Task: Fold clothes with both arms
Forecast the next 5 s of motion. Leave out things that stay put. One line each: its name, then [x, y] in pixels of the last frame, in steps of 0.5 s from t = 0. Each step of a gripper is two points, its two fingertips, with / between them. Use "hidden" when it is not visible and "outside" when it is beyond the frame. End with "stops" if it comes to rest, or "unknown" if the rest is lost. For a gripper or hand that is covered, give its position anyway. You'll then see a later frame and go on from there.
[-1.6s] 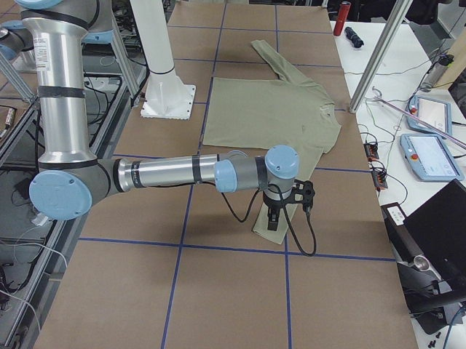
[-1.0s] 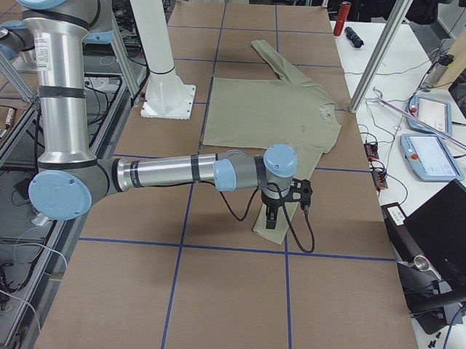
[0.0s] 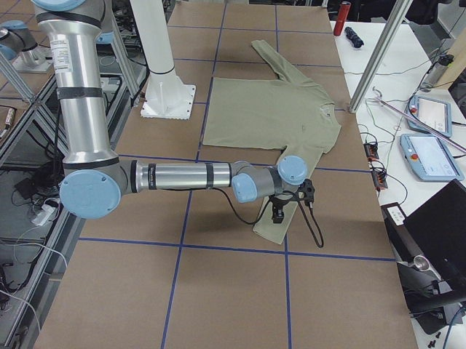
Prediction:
robot's right gripper: [273, 196]/[274, 218] [285, 205]/[285, 227] [283, 218]/[282, 237] [284, 227]/[283, 246] [284, 231]/[282, 248] [285, 232]/[282, 247] [283, 234]/[280, 248] [281, 236]/[279, 247] [280, 238]/[278, 247] [281, 238]/[280, 240] [285, 210]/[285, 210]

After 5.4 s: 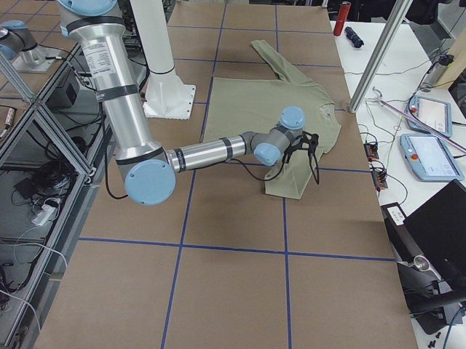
olive green long-sleeve shirt: [275, 119] [274, 113] [272, 110] stops
robot's left gripper: outside outside outside outside outside [273, 1]/[269, 5] [266, 22]/[264, 26] [260, 32]/[259, 36] [261, 33]/[259, 37] [260, 35]/[259, 39] [262, 37]/[260, 41]
robot's right gripper: [288, 156]/[288, 156] [293, 95]/[293, 95] [291, 68]/[291, 68] [286, 64]/[286, 64] [287, 62]/[286, 65] [290, 57]/[287, 65] [295, 58]/[289, 73] [292, 68]/[286, 83] [291, 72]/[284, 87] [298, 80]/[291, 97] [303, 97]/[297, 115]

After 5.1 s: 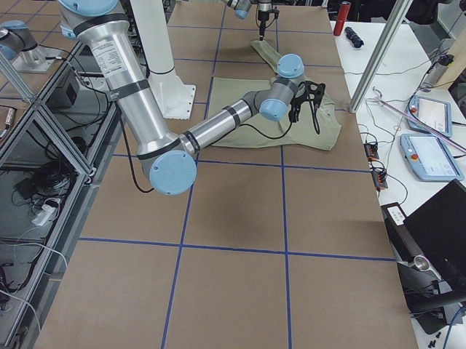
robot's left gripper: [262, 38]/[260, 42] [261, 40]/[260, 43] [261, 41]/[260, 44] [263, 43]/[263, 43] [270, 43]/[270, 43] [282, 70]/[283, 70] [300, 92]/[301, 92] [297, 110]/[297, 110] [301, 115]/[303, 114] [295, 111]/[303, 108] [278, 96]/[285, 93]
robot's right gripper: [302, 101]/[297, 120] [301, 107]/[295, 126] [300, 109]/[294, 128] [299, 111]/[293, 130] [296, 117]/[289, 136] [291, 147]/[288, 168] [288, 165]/[285, 187] [286, 169]/[283, 191] [284, 169]/[281, 191] [283, 162]/[280, 183] [268, 133]/[263, 151]

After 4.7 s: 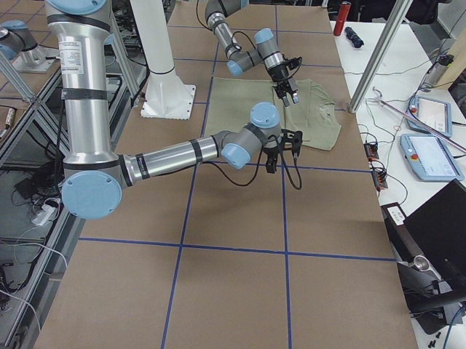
robot's left gripper: [289, 107]/[297, 103] [270, 84]/[274, 81] [258, 65]/[260, 64] [254, 62]/[257, 60] [254, 63]/[256, 61] [254, 63]/[256, 61] [254, 63]/[256, 61] [245, 66]/[250, 64] [224, 72]/[229, 75] [215, 76]/[219, 80] [215, 77]/[219, 81]
robot's right gripper: [278, 150]/[275, 170] [258, 121]/[251, 139] [229, 111]/[220, 126] [217, 126]/[207, 139] [213, 134]/[202, 146] [210, 138]/[202, 147] [206, 144]/[205, 144] [204, 138]/[204, 139] stops

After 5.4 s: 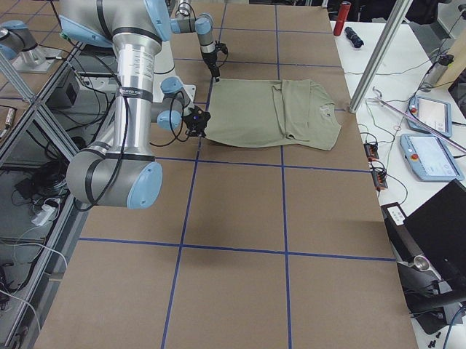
olive green long-sleeve shirt: [271, 113] [271, 113] [270, 112] [266, 110] [261, 108] [264, 108] [277, 110] [283, 110] stops
robot's left gripper: [214, 78]/[218, 82] [215, 80]/[217, 82] [215, 78]/[215, 78] [204, 64]/[204, 64] [200, 58]/[200, 58] [222, 55]/[222, 55] [259, 55]/[260, 55] [280, 60]/[281, 60] [294, 69]/[294, 69] [296, 71]/[297, 71] [296, 71]/[298, 72]
robot's right gripper: [205, 137]/[204, 137] [205, 136]/[205, 137] [206, 134]/[205, 134] [197, 123]/[197, 123] [193, 112]/[193, 112] [219, 116]/[219, 117] [266, 123]/[265, 124] [296, 128]/[296, 129] [308, 135]/[308, 135] [311, 138]/[311, 138] [312, 136]/[311, 140]

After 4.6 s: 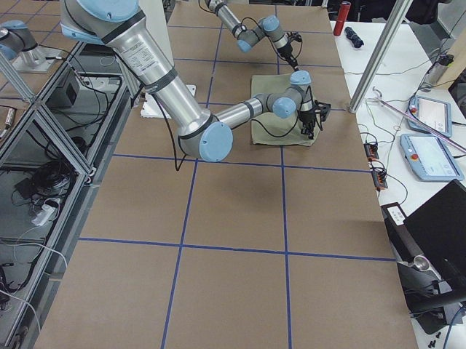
olive green long-sleeve shirt: [285, 111] [285, 111] [285, 111] [285, 111] [285, 111] [285, 111] [285, 111] [285, 111] [268, 117] [248, 124] [234, 129]
robot's left gripper: [296, 71]/[297, 71] [296, 70]/[298, 72] [298, 67]/[300, 68] [298, 61]/[300, 62] [299, 59]/[301, 60] [299, 59]/[301, 60] [299, 59]/[301, 60] [299, 59]/[301, 59] [297, 55]/[299, 56] [289, 52]/[291, 52] [271, 58]/[274, 57]
robot's right gripper: [311, 138]/[311, 138] [313, 136]/[311, 140] [302, 126]/[298, 134] [274, 131]/[267, 139] [264, 133]/[256, 142] [260, 138]/[253, 145] [257, 142]/[255, 145] [255, 139]/[255, 139] [225, 136]/[224, 137] [184, 130]/[184, 130] [177, 127]/[171, 131]

